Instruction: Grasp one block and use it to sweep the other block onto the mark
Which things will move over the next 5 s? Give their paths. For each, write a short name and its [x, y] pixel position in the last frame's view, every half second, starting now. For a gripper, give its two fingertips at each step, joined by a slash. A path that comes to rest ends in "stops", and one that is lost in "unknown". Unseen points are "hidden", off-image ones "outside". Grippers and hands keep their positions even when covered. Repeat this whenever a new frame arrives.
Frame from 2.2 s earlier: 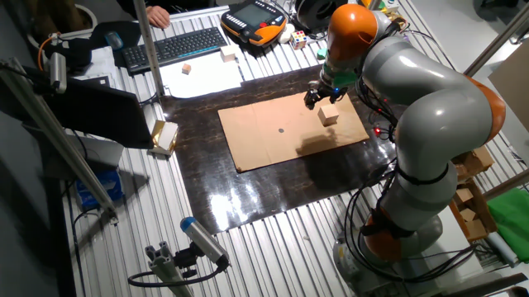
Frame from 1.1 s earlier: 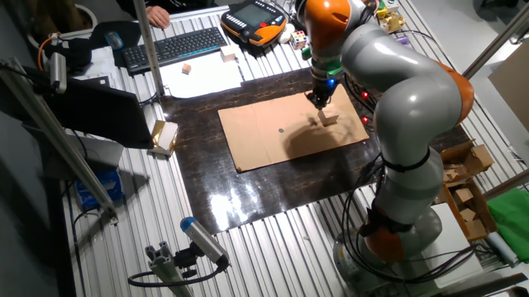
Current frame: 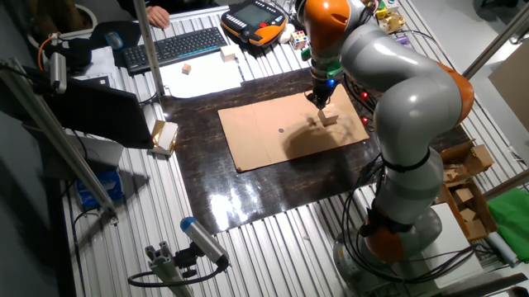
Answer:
robot gripper: [320, 110]/[324, 105] [320, 110]/[324, 105] [320, 110]/[324, 105] [319, 110]/[326, 105] [319, 111]/[330, 105] [318, 112]/[335, 104] [319, 113]/[338, 105] [322, 115]/[341, 107] [319, 119]/[338, 111] [318, 120]/[334, 113] [315, 118]/[331, 112]

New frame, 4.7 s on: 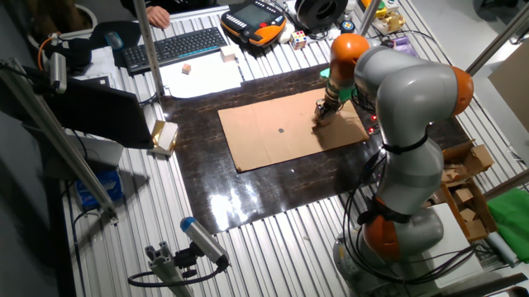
wooden block: [326, 116] [321, 113] [312, 113] [305, 116] [297, 119] [292, 122] [292, 124] [292, 124] [291, 124] [288, 125] [286, 127]
robot gripper: [318, 120]/[333, 114] [312, 116]/[329, 111] [304, 116]/[322, 111] [296, 118]/[314, 114] [288, 120]/[306, 117] [283, 122]/[301, 120] [283, 124]/[301, 122] [283, 125]/[301, 122] [281, 125]/[300, 121] [279, 126]/[297, 122] [277, 127]/[295, 123]

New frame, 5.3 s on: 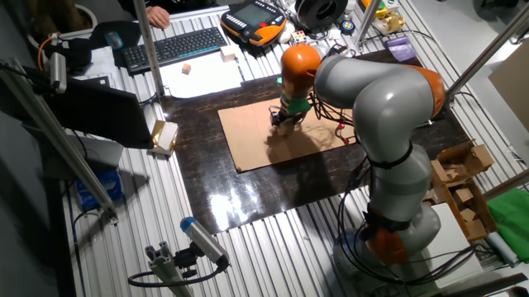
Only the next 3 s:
robot gripper: [277, 128]/[294, 124] [276, 128]/[296, 124] [275, 129]/[297, 125] [274, 129]/[299, 125] [279, 125]/[300, 121] [293, 122]/[303, 120] [298, 121]/[302, 118]

